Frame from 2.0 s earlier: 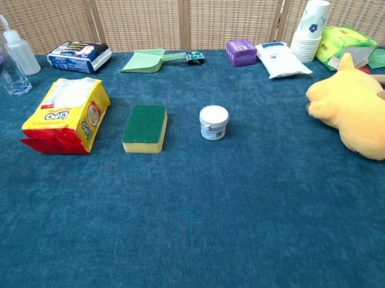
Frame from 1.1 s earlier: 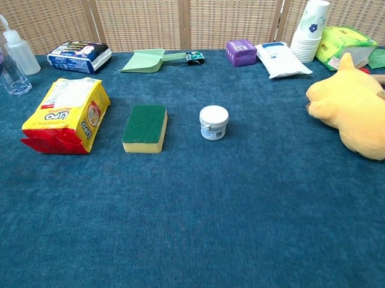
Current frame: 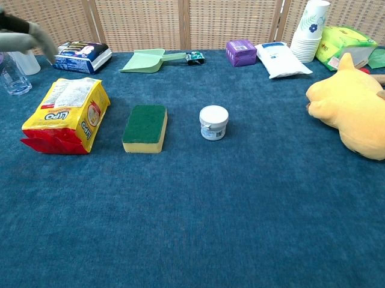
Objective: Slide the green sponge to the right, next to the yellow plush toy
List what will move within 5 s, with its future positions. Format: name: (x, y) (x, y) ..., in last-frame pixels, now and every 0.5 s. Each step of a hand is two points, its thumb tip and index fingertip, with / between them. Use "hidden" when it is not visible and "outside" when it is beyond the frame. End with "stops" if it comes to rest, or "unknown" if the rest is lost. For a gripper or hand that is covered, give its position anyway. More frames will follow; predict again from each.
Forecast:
green and yellow sponge: (145, 128) (145, 128) (145, 128) (145, 128) (145, 128) (145, 128) (144, 129) (140, 136) (142, 144) (147, 151) (156, 157)
left robot hand: (35, 42)/(54, 61) (113, 50)/(116, 67) (157, 64)/(151, 77) (192, 84)/(179, 95) (197, 99)/(182, 107) (191, 97)/(176, 106) (192, 98)/(175, 110) (194, 101)/(173, 115) (203, 112)/(183, 125) (218, 130)/(196, 140) (235, 146)/(211, 158)

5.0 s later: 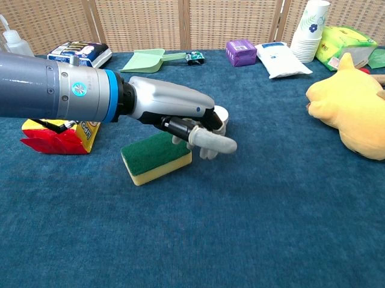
green and yellow sponge: (156, 157) (156, 157) (156, 157) (156, 157) (153, 164) (155, 172) (157, 166) stops
left robot hand: (235, 146)/(211, 158) (225, 117)/(209, 125) (188, 106)/(174, 118) (196, 121)/(180, 131) (198, 136)/(182, 146) (205, 147)/(189, 158) (203, 129)/(202, 131) (168, 128)/(206, 76) (146, 133)/(203, 72) (115, 152)/(179, 97) (106, 158)/(170, 108)

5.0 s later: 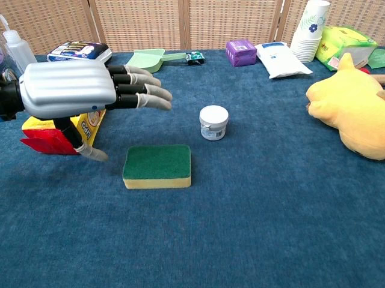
green and yellow sponge: (157, 166) (157, 166) (157, 166) (157, 166) (158, 167) (178, 163) (201, 162) (226, 160) (242, 159) stops
left robot hand: (106, 158)/(170, 108) (108, 164)/(171, 118) (117, 162)/(180, 117) (118, 163)/(181, 121) (126, 170)/(191, 128) (148, 167)/(211, 121) (170, 165)/(234, 118) (196, 165)/(260, 115) (212, 162)/(274, 107) (199, 146)/(258, 80) (119, 105)/(164, 34)

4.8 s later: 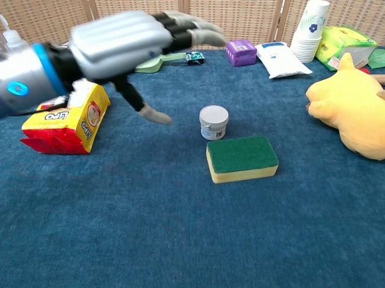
green and yellow sponge: (242, 159) (242, 159) (242, 159) (242, 159) (242, 159) (242, 159) (242, 159) (242, 159) (246, 160) (254, 165) (256, 166)
left robot hand: (170, 121)/(224, 43) (41, 82)/(73, 21) outside outside outside outside outside outside outside outside outside
right robot hand: outside outside (384, 112)/(339, 71) (303, 153)/(253, 112) (268, 148)/(231, 118) (263, 144)/(233, 119) (260, 144)/(232, 121) (262, 140)/(237, 119) (272, 148)/(247, 126) (298, 153)/(269, 132) (303, 158)/(265, 115)

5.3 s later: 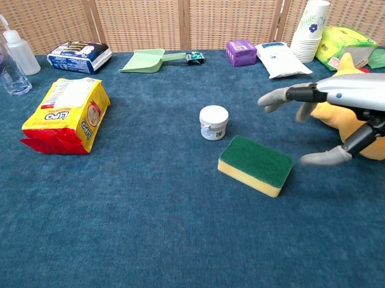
green and yellow sponge: (256, 166) (256, 166) (256, 166) (256, 166) (256, 166) (256, 166) (270, 168) (286, 164) stops
right robot hand: (302, 160)/(259, 103) (276, 188)/(223, 128) (253, 188)/(199, 137) (242, 195)/(187, 149) (231, 201)/(178, 159) (235, 196)/(185, 158) (262, 194)/(215, 160) (286, 178)/(239, 145) (295, 151)/(246, 107) (310, 169)/(251, 116) (312, 180)/(249, 127)

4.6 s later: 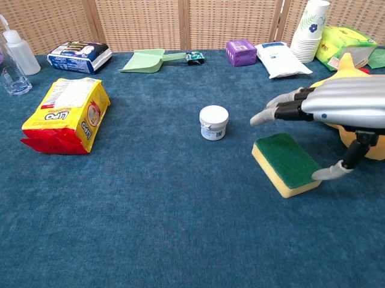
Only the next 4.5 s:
green and yellow sponge: (287, 164) (287, 164) (287, 164) (287, 164) (282, 158) (275, 146) (268, 133) (265, 126) stops
right robot hand: (313, 176)/(251, 123) (312, 181)/(249, 128) (310, 186)/(247, 135) (312, 191)/(249, 140) (299, 180)/(240, 131) (283, 164)/(229, 115) (270, 148)/(222, 100) (275, 134)/(228, 86) (304, 116)/(254, 62) (384, 69)/(368, 18)

